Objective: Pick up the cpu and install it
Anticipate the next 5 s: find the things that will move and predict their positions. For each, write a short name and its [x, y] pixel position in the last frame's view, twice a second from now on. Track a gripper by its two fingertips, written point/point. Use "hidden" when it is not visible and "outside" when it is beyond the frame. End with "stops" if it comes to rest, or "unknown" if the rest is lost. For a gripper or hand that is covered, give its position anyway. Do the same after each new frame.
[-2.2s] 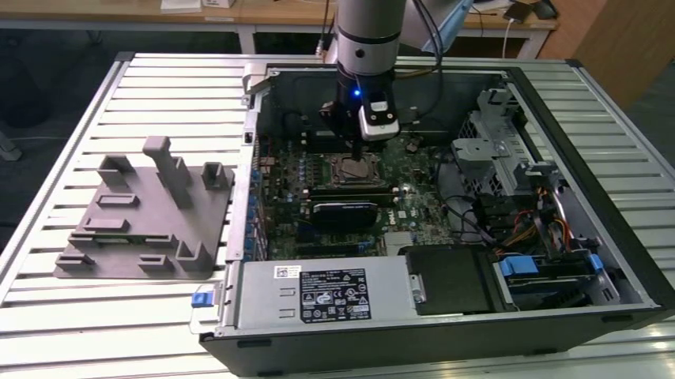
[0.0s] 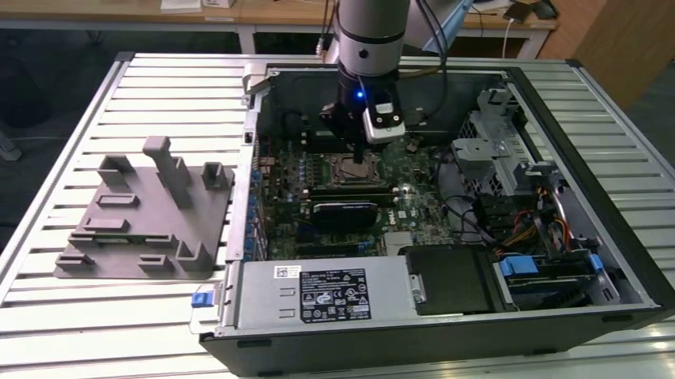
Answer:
gripper: [359, 164]/[358, 164] [359, 167]/[359, 167] [360, 171]/[359, 171] [360, 172]/[359, 172] [359, 173]/[359, 173] [359, 174]/[359, 174] [359, 177]/[359, 177] [356, 180]/[355, 180] [351, 182]/[351, 182] [348, 185]/[348, 185] [346, 186]/[346, 186]

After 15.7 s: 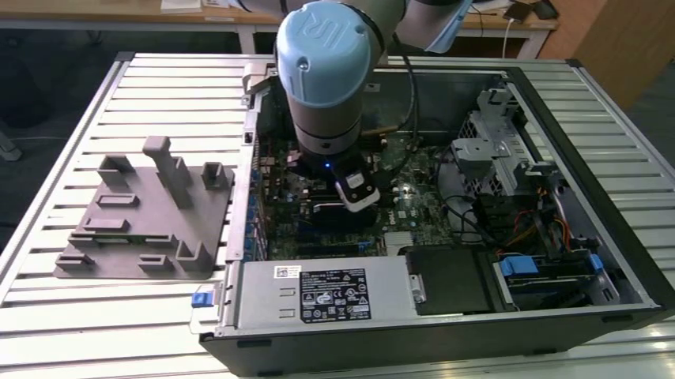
gripper: [332, 186]/[331, 186] [332, 181]/[332, 181] [333, 179]/[332, 179] [336, 182]/[336, 182] [340, 182]/[340, 182] [343, 183]/[343, 183] [346, 176]/[346, 176] [349, 177]/[349, 177] [352, 175]/[352, 175] [354, 172]/[354, 172] [356, 170]/[356, 170]

